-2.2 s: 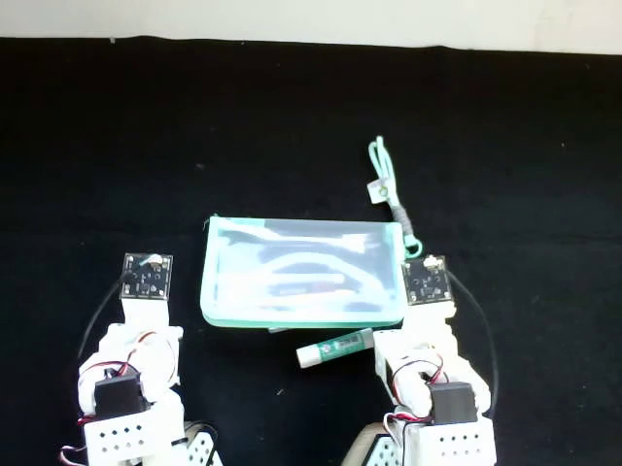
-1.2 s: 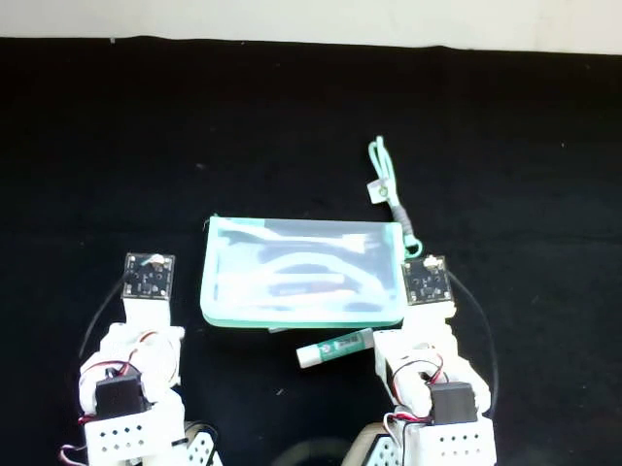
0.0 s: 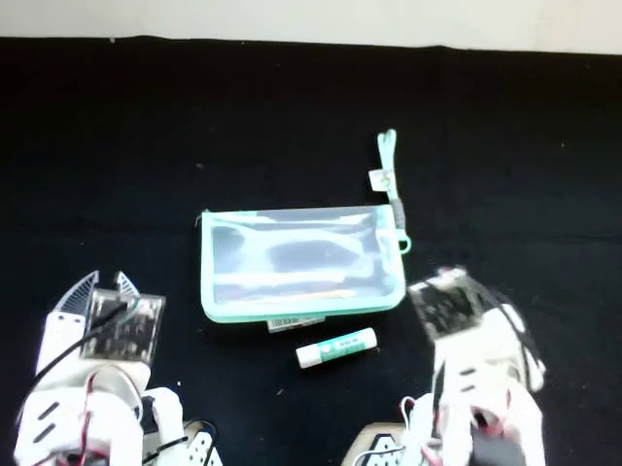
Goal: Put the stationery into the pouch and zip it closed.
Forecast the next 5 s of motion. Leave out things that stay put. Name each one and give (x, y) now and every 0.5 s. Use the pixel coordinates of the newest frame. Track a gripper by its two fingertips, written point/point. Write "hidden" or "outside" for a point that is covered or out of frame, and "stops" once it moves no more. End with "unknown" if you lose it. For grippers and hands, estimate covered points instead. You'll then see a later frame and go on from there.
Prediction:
translucent mint zipper pouch: (303, 263) (303, 263) (303, 263) (303, 263) (303, 263) (303, 263) (303, 263) (298, 273) (291, 285) (261, 253) (238, 250)
left gripper: (97, 272)/(119, 272) (68, 180)/(105, 186) (111, 184)/(140, 196) (136, 186)/(161, 201) (136, 186)/(161, 201) (136, 186)/(161, 201) (136, 186)/(161, 201) (134, 180)/(162, 196) (131, 173)/(163, 189) (102, 186)/(152, 202) (91, 203)/(152, 215)
right gripper: (432, 316)/(449, 309) (447, 201)/(476, 194) (399, 166)/(428, 161) (372, 149)/(401, 146) (377, 154)/(402, 152) (382, 154)/(394, 153) (391, 125)/(399, 124) (381, 72)/(394, 70) (365, 14)/(385, 10) (294, 0)/(312, 0) (212, 0)/(230, 0)

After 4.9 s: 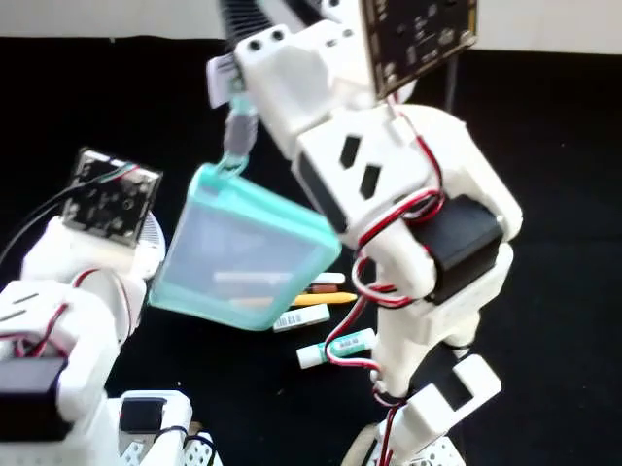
translucent mint zipper pouch: (239, 250) (234, 246) (224, 250) (220, 262) (217, 257) (194, 268) (193, 266) (190, 262) stops
left gripper: (92, 201)/(151, 214) (86, 209)/(156, 220) (80, 179)/(157, 187) (87, 175)/(160, 185) (103, 178)/(169, 189) (121, 216)/(131, 217) (118, 215)/(126, 216) (113, 210)/(121, 212) (105, 210)/(113, 212) stops
right gripper: (222, 0)/(239, 0) (175, 0)/(192, 0) (137, 0)/(155, 0) (124, 0)/(143, 0) (123, 0)/(142, 0) (119, 4)/(138, 0) (209, 45)/(227, 34) (328, 90)/(344, 82) (346, 97)/(363, 90) (347, 99)/(364, 92) (392, 82)/(409, 77)

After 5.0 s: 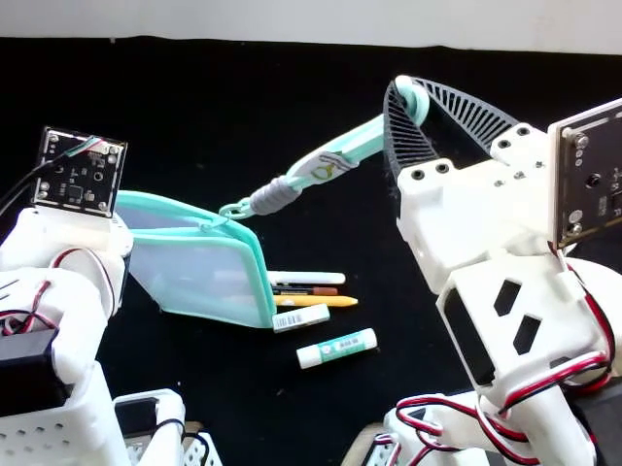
translucent mint zipper pouch: (191, 258) (188, 258) (189, 258) (180, 255) (177, 280) (187, 301) (184, 303) (180, 300) (179, 290) stops
left gripper: (106, 209)/(114, 211) (100, 209)/(108, 211) (102, 209)/(110, 211) (87, 205)/(95, 207) (25, 207)/(54, 210) (11, 228)/(68, 234) (17, 232)/(86, 235) (20, 232)/(88, 229) (28, 246)/(94, 244) (51, 252)/(114, 255) (76, 253)/(133, 256)
right gripper: (392, 82)/(409, 77) (404, 85)/(466, 70) (384, 129)/(460, 121) (371, 293)/(401, 262) (349, 351)/(369, 311) (336, 359)/(355, 315) (333, 358)/(352, 314) (329, 355)/(348, 311) (324, 349)/(346, 304) stops

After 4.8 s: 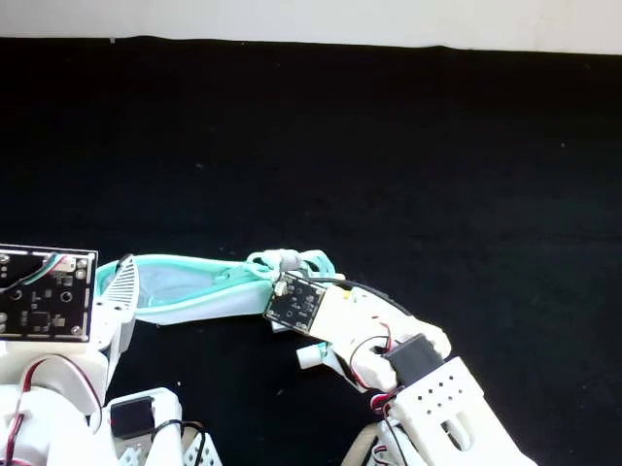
translucent mint zipper pouch: (181, 288) (181, 291) (179, 285) (160, 274) (132, 242) (115, 229) (102, 237) (99, 241) stops
green and white glue stick: (336, 348) (336, 348) (336, 348) (336, 348) (336, 348) (336, 348) (336, 348) (336, 348) hidden (290, 237) (124, 184)
left gripper: (73, 254)/(131, 255) (80, 250)/(135, 257) (87, 264)/(115, 268) (81, 270)/(91, 273) (66, 238)/(75, 240) (59, 220)/(68, 222) (45, 226)/(53, 228) (39, 230)/(48, 231) stops
right gripper: (323, 348)/(345, 302) (323, 346)/(347, 299) (323, 346)/(347, 299) (323, 346)/(347, 299) (323, 347)/(347, 301) (325, 351)/(346, 304) (325, 359)/(343, 308) (321, 375)/(327, 313) (304, 361)/(307, 333) (260, 223)/(288, 201) (82, 181)/(126, 148)

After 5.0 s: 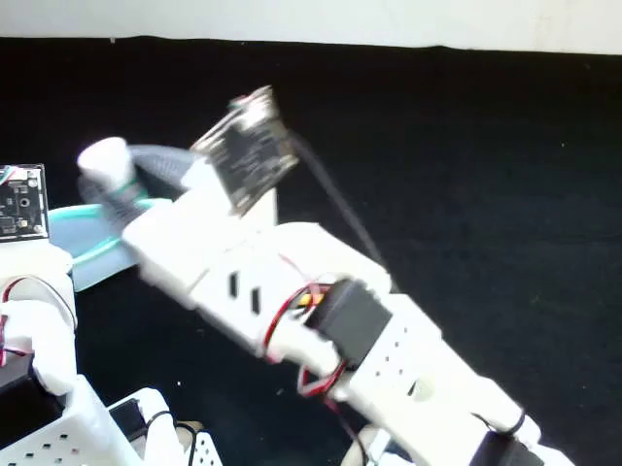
green and white glue stick: (124, 184) (73, 189) (59, 182) (77, 179) (66, 199) (66, 215) (66, 230) hidden hidden hidden hidden
right gripper: (82, 181)/(126, 148) (37, 182)/(70, 153) (24, 174)/(55, 151) (40, 174)/(77, 143) (33, 192)/(69, 149) (42, 191)/(65, 166) (52, 190)/(62, 183) (143, 169)/(164, 159) (235, 147)/(266, 136) (296, 241)/(321, 217) (306, 325)/(317, 290)

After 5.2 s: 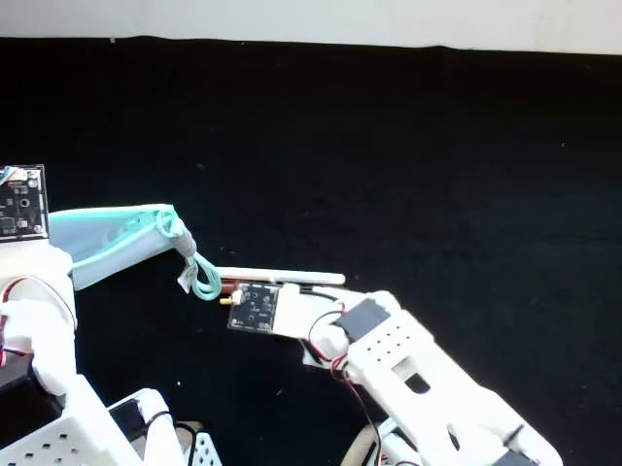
white eraser with barcode: hidden hidden hidden hidden (162, 123) (66, 159) (60, 184) (69, 201) (69, 202) (65, 200) (56, 201)
yellow pen: (288, 301) (289, 300) (290, 296) (292, 287) stops
brown and black marker: (270, 288) (270, 288) (271, 285) (274, 276) stops
white pen: (280, 277) (280, 277) (280, 273) (281, 264) stops
right gripper: (301, 336)/(308, 299) (294, 333)/(297, 304) (284, 304)/(289, 286) (264, 245)/(277, 230) (155, 132)/(180, 116) (31, 146)/(56, 126) (28, 176)/(49, 156) (39, 193)/(57, 173) (40, 194)/(65, 168) (41, 195)/(82, 154) (42, 195)/(86, 154)

